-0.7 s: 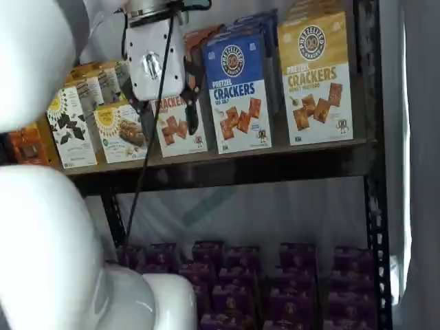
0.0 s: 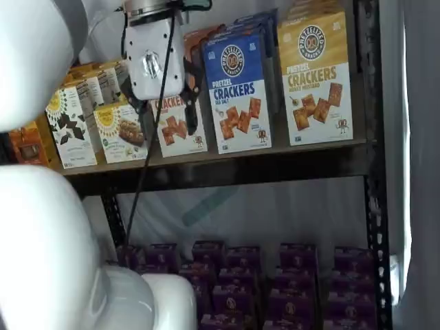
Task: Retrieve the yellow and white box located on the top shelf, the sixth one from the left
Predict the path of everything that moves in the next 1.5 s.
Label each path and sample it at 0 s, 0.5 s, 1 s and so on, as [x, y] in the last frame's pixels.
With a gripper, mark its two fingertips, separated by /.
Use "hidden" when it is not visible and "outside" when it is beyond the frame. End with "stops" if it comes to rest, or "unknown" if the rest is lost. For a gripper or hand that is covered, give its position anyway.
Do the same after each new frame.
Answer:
white gripper with black fingers: [151, 140]/[192, 135] [176, 133]/[219, 123] [217, 112]/[262, 100] [243, 102]/[287, 89]

